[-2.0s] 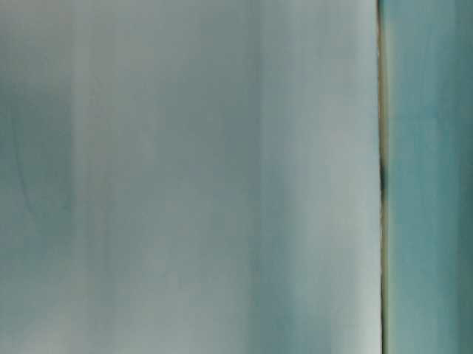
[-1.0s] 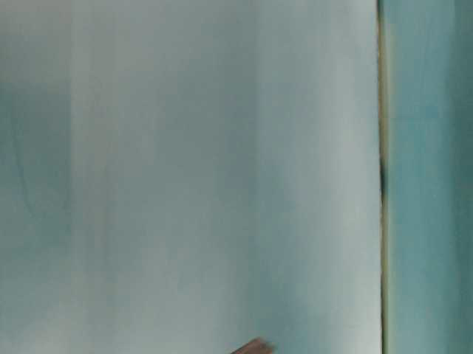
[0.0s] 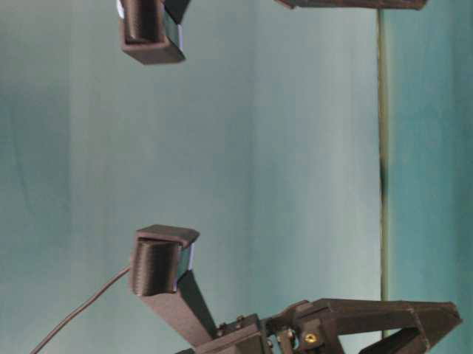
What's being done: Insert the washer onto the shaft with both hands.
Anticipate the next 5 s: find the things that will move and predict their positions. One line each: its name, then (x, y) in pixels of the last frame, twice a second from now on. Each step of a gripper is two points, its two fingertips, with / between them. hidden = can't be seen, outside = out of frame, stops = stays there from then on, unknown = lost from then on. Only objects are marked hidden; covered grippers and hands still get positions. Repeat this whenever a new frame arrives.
left gripper: (453, 308)/(460, 319) (462, 306)/(469, 329) outside outside outside outside outside outside outside outside outside
right gripper: (424, 4)/(426, 0) (441, 8)/(444, 0) outside outside outside outside outside outside outside outside outside

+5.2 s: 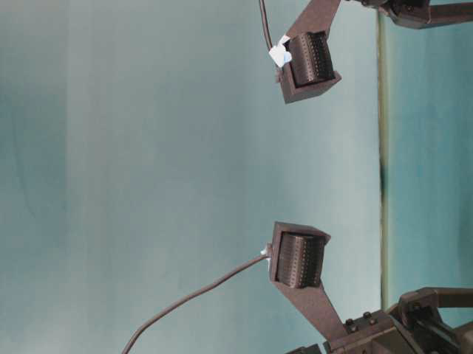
silver metal washer: hidden hidden hidden hidden hidden (463, 279) (434, 252) (418, 230) (404, 208) (413, 177) (411, 160)
threaded metal shaft: hidden hidden hidden hidden hidden hidden (471, 62) (467, 76) (463, 89) (453, 93) (445, 100)
left gripper: outside outside outside outside outside (457, 274)/(471, 280) (424, 247)/(442, 252) (410, 226)/(426, 228) (397, 205)/(411, 205) (410, 176)/(419, 172) (409, 158)/(416, 151)
right gripper: outside outside outside outside outside outside outside outside (470, 58)/(472, 52) (462, 66)/(469, 61) (455, 74)/(463, 72)

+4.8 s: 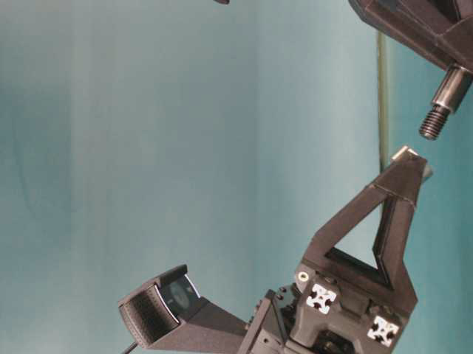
silver metal washer: (412, 164) (409, 154) (408, 151) (413, 147) (422, 142) (428, 130) (432, 118) (435, 112) (438, 106) stops
threaded metal shaft: (447, 97) (443, 105) (435, 110) (431, 115) (430, 119) (430, 121) (432, 122) (433, 122) (435, 122) stops
left gripper: (409, 162)/(417, 156) (409, 152)/(415, 145) (408, 149)/(414, 141) (412, 144)/(418, 136) (421, 138)/(425, 130) (427, 126)/(431, 119) (429, 115)/(436, 108) (431, 110)/(443, 105) (432, 106)/(450, 102) (435, 113)/(464, 113) (421, 198)/(449, 204)
right gripper: (457, 71)/(466, 68) (452, 78)/(460, 77) (445, 83)/(452, 83) (440, 87)/(447, 86) (437, 89)/(446, 88) (435, 91)/(444, 90) (435, 91)/(444, 91) (437, 91)/(447, 91) (439, 90)/(449, 90) stops

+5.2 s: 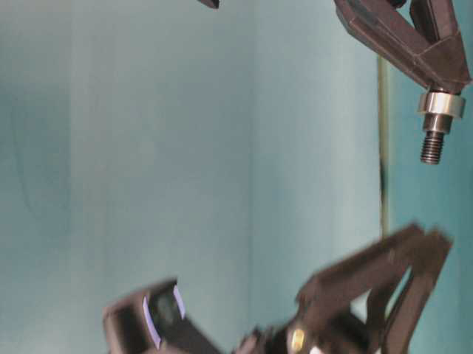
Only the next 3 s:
left gripper: (415, 229)/(443, 237) (411, 251)/(437, 263) (407, 273)/(430, 290) (405, 287)/(426, 307) (406, 288)/(428, 308) (408, 289)/(430, 309) (410, 290)/(432, 310)

